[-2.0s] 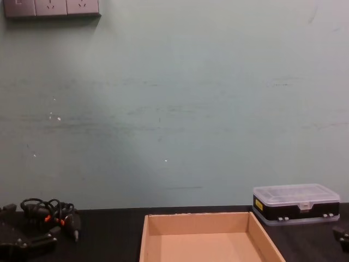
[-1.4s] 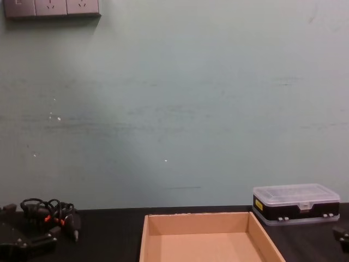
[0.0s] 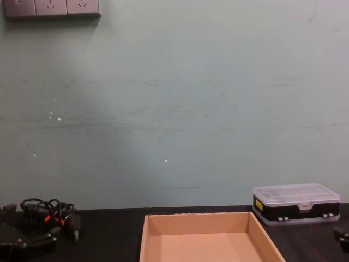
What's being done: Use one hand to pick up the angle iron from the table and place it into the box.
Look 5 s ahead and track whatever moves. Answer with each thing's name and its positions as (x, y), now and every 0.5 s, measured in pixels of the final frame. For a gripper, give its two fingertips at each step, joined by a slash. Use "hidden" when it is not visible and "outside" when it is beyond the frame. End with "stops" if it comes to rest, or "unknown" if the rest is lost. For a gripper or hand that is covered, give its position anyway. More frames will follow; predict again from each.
robot's right gripper: (338, 233)/outside (334, 233)/outside (334, 224)/outside outside outside outside outside outside outside outside outside

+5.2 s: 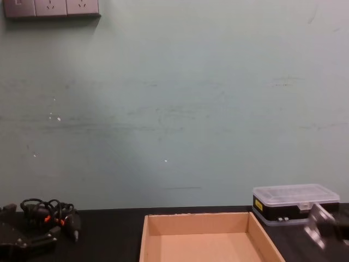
silver metal angle iron: (320, 226) (269, 208) (236, 229) (231, 245) (225, 261) (231, 260) stops
robot's right gripper: (327, 235)/(332, 231) (273, 209)/(277, 206) (234, 227)/(238, 223) (226, 246)/(230, 242) (228, 251)/(235, 244) (226, 243)/(247, 225) (239, 226)/(270, 202) (276, 228)/(307, 203) outside/(338, 261) outside outside

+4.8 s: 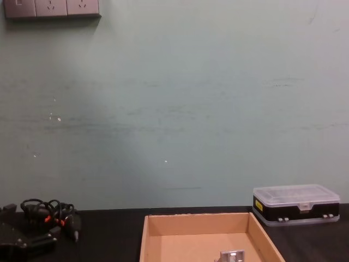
silver metal angle iron: hidden hidden hidden hidden hidden hidden hidden (236, 230) (205, 218) (189, 231) (190, 249)
robot's right gripper: outside outside outside outside outside outside outside (240, 256)/(255, 240) (193, 215)/(210, 203) (178, 232)/(194, 220) (178, 252)/(194, 240)

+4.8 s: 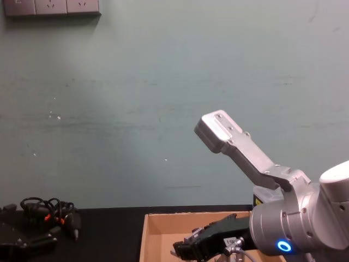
silver metal angle iron: (188, 247) (192, 252) (196, 257) (198, 260) stops
robot's right gripper: (178, 247)/(193, 235) (179, 255)/(195, 242) (175, 246)/(206, 224) (201, 226)/(232, 201) (228, 226)/(250, 191) outside/(241, 239) outside outside outside outside outside

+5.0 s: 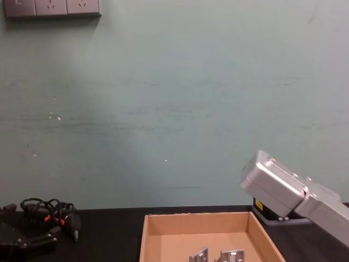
silver metal angle iron: hidden hidden (226, 247) (233, 217) (237, 197) (231, 213) (226, 228) (226, 238) (226, 244) stops
robot's right gripper: outside outside (232, 243)/(235, 238) (257, 191)/(261, 188) (243, 189)/(248, 187) (236, 205)/(240, 203) (230, 220)/(234, 217) (226, 226)/(237, 218) (225, 214)/(251, 198) (249, 190)/(283, 168) (286, 192)/(320, 163)

